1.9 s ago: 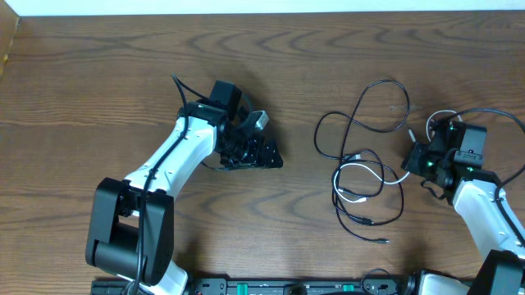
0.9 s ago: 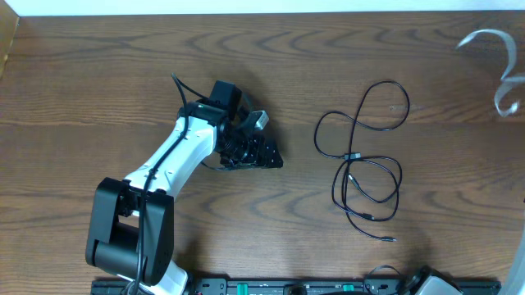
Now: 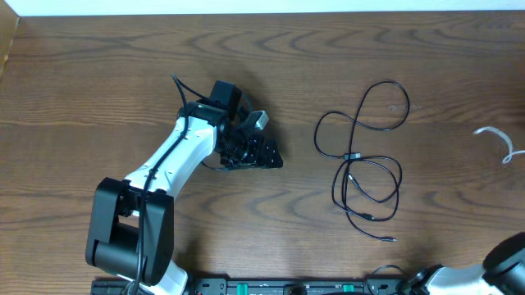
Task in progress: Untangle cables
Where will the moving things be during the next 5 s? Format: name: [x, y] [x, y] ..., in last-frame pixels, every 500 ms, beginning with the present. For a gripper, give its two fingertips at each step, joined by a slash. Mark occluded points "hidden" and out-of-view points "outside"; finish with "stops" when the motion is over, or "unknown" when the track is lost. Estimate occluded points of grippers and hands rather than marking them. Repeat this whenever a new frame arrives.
long black cable: [363, 146] [363, 146] [363, 146] [363, 146] [363, 146] [353, 141] [330, 108] [347, 79] [424, 98] [480, 112] [482, 116]
robot's left gripper: [256, 165]/[281, 165] [256, 165]/[281, 165] [256, 165]/[281, 165] [233, 168]/[262, 167] [218, 168]/[248, 164] stops
robot's right gripper: outside outside [459, 105]/[476, 125] [372, 140]/[392, 143] [339, 145]/[352, 144] [334, 135]/[334, 135] [321, 71]/[321, 71] outside [523, 22]/[523, 22] outside outside

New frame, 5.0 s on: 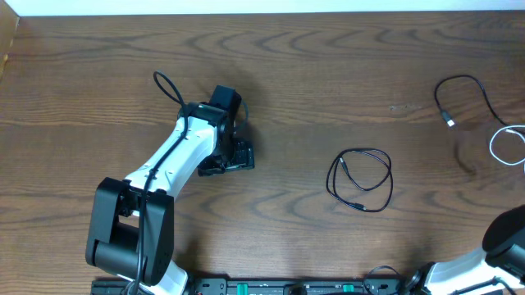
coiled black cable: [361, 179] [361, 179] [361, 179] [361, 179] [361, 179] [352, 180] [351, 180] [339, 154] [342, 129] [342, 126] [330, 133]
robot's left gripper: [217, 171]/[248, 166] [218, 170]/[249, 165] [218, 170]/[249, 165] [218, 170]/[249, 165] [218, 170]/[249, 165] [218, 170]/[249, 166] [218, 170]/[249, 166] [218, 171]/[249, 166] [217, 171]/[249, 166] [223, 170]/[254, 165] [275, 147]/[298, 143]
robot's right gripper: outside outside [433, 118]/[458, 131] [354, 163]/[382, 165] [319, 180]/[336, 174] [318, 186]/[323, 185] [321, 189]/[321, 189] [324, 129]/[324, 129] [357, 96]/[357, 96] [346, 105]/[346, 105] [320, 118]/[320, 118]

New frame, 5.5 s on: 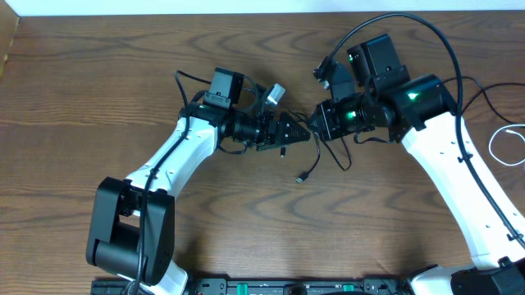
coiled black cable: [317, 143] [317, 143] [320, 154] [311, 156] [311, 156] [311, 156] [313, 156] [319, 156] stops
robot's left gripper: [293, 141]/[309, 137] [295, 136]/[307, 133] [295, 115]/[306, 110] [290, 127]/[303, 116] [250, 148]/[276, 140] [253, 163]/[280, 158] [271, 165]/[295, 163] [284, 167]/[292, 167] [264, 161]/[282, 158] [256, 167]/[275, 163] [256, 167]/[275, 164]
robot's right gripper: [309, 124]/[309, 124] [312, 124]/[312, 124] [311, 125]/[311, 125] [319, 130]/[320, 130] [328, 144]/[337, 142] [329, 146]/[338, 144] [329, 146]/[338, 144] [329, 147]/[338, 144] [328, 149]/[341, 146] [335, 152]/[351, 152] [345, 152]/[363, 154]

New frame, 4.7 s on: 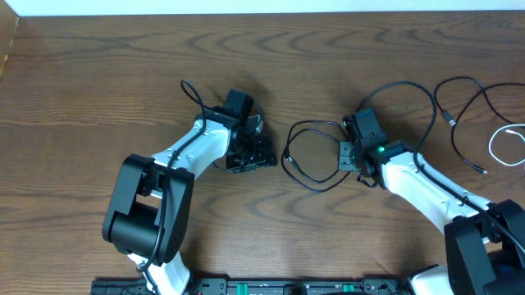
coiled black cable: [317, 155] [317, 155] [317, 155] [317, 154] [317, 153] [317, 152] [317, 152] [312, 152] [306, 152] [345, 146] [368, 143]
robot's right gripper: [344, 154]/[361, 156] [343, 157]/[359, 158] [335, 141]/[354, 139] [344, 151]/[344, 151] [346, 139]/[346, 139] [347, 123]/[354, 123] [337, 130]/[350, 130] [344, 139]/[344, 139] [338, 148]/[338, 148] [395, 86]/[395, 86] [378, 128]/[390, 129]

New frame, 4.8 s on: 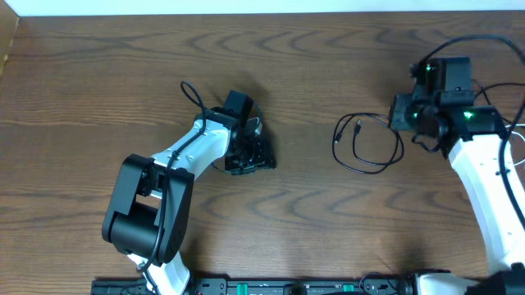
coiled black cable: [368, 143] [368, 143] [363, 142] [352, 147] [346, 154] [345, 137] [385, 121] [486, 115] [513, 145] [506, 163] [506, 164]
robot's left gripper: [255, 170]/[274, 166] [255, 170]/[274, 166] [255, 170]/[274, 166] [254, 171]/[274, 167] [255, 171]/[274, 167] [254, 171]/[274, 168] [254, 172]/[274, 168] [254, 172]/[274, 168] [254, 172]/[274, 168] [251, 169]/[271, 166] [208, 157]/[242, 155]
robot's right gripper: [394, 110]/[401, 111] [350, 132]/[363, 135] [326, 132]/[342, 135] [316, 140]/[321, 140] [324, 158]/[324, 158] [325, 142]/[325, 142] [347, 106]/[347, 106] [489, 81]/[489, 81] outside [424, 103]/[446, 114] [342, 134]/[379, 130]

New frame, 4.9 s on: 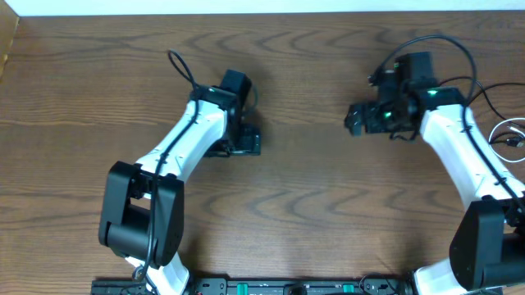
robot's left gripper: [218, 153]/[252, 152] [186, 179]/[222, 174] [173, 178]/[212, 172] [151, 187]/[194, 182] stops
robot's right gripper: [346, 124]/[382, 121] [346, 161]/[384, 158] [356, 169]/[396, 163] [372, 174]/[416, 166] [372, 197]/[415, 191] [393, 167]/[442, 163] [390, 161]/[437, 157] [385, 167]/[431, 163] stops

